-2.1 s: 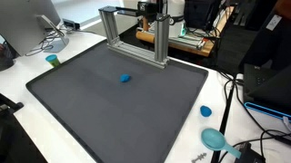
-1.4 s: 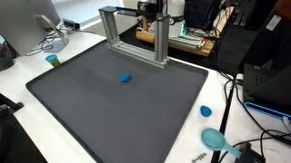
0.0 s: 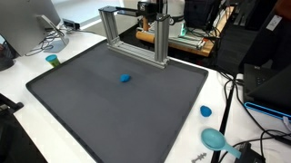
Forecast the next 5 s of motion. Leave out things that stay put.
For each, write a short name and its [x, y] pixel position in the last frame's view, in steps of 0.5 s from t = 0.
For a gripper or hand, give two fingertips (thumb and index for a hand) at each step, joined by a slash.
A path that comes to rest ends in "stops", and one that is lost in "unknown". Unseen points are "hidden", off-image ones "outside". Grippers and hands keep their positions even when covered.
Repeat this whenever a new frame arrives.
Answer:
gripper: outside [137, 2]/[152, 4] [138, 2]/[152, 4] [139, 2]/[154, 5] [137, 3]/[152, 5] [139, 0]/[154, 3] outside/[152, 2] [134, 4]/[149, 8] [133, 8]/[148, 11] [135, 6]/[148, 9] [137, 4]/[151, 8]

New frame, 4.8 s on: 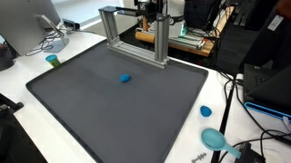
gripper: [136, 5]/[150, 8] [136, 5]/[149, 8] [136, 4]/[151, 8] [135, 5]/[150, 11] [134, 3]/[149, 11] [137, 0]/[153, 7] [140, 1]/[156, 4] [137, 1]/[152, 4] [137, 3]/[152, 5] [137, 5]/[151, 7] [137, 7]/[152, 10]

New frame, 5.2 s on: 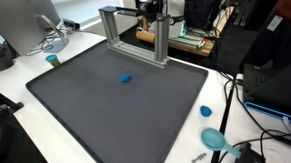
wooden roller with handle: [146, 31] [146, 31] [146, 31] [146, 30] [146, 30] [143, 32] [139, 37] [134, 41] [126, 48] [117, 55] [123, 60]
gripper: [138, 7]/[152, 10] [139, 8]/[151, 11] [140, 9]/[149, 11] [141, 8]/[152, 10] [142, 9]/[149, 10] [138, 8]/[146, 9] [136, 13]/[144, 15] [130, 14]/[138, 16] [111, 22]/[117, 25] [111, 30]/[116, 34] [118, 37]/[124, 41]

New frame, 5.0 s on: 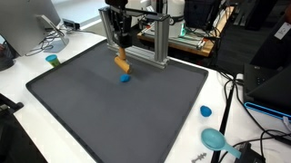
wooden roller with handle: [123, 60] [125, 62] [125, 64] [125, 66] [125, 69] [123, 71] [123, 72] [124, 72] [125, 74] stops
human hand: outside outside [282, 1]/[276, 3] [279, 3]/[273, 6] [275, 6]/[269, 11] [274, 10]/[267, 16] outside outside outside [276, 1]/[270, 3] [274, 1]/[267, 3]
gripper: [118, 37]/[124, 41] [120, 41]/[126, 45] [120, 43]/[126, 47] [120, 46]/[125, 50] [120, 49]/[125, 53] [118, 50]/[122, 55] [118, 51]/[122, 55] [120, 52]/[124, 56] [120, 53]/[124, 58] [119, 54]/[123, 59] [118, 55]/[121, 59]

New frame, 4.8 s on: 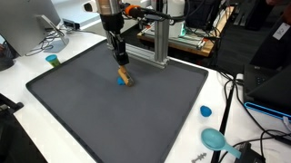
wooden roller with handle: [124, 75] [123, 76] [122, 76] [119, 77] [116, 79] [106, 83] [101, 86] [108, 82] [117, 78] [125, 74] [127, 73]
blue play dough: [122, 81] [121, 81] [121, 81] [119, 81] [118, 81] [106, 84] [100, 85] [110, 83] [118, 80] [123, 77] [125, 75]
gripper: [118, 55]/[122, 59] [117, 55]/[120, 60] [116, 56]/[119, 60] [115, 56]/[117, 61] [112, 57]/[115, 62] [103, 62]/[104, 67] [100, 63]/[101, 68] [105, 60]/[108, 65] [113, 55]/[117, 60] [119, 53]/[123, 58] [119, 53]/[123, 57]

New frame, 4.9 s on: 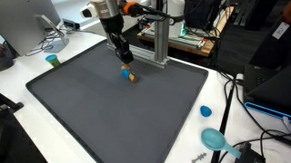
wooden roller with handle: [129, 72] [122, 75] [116, 79] [112, 82] [108, 84] [107, 83] [115, 81] [121, 79] [123, 75] [119, 67] [122, 53]
blue play dough: [126, 74] [121, 78] [117, 82] [112, 86] [108, 86] [108, 84] [111, 83] [115, 83] [111, 87] stops
gripper: [121, 53]/[126, 57] [114, 51]/[119, 55] [110, 52]/[115, 56] [104, 62]/[107, 67] [100, 62]/[102, 68] [100, 60]/[101, 66] [106, 60]/[109, 65] [110, 60]/[115, 63] [112, 52]/[117, 55] [108, 45]/[115, 47] [112, 32]/[121, 32]

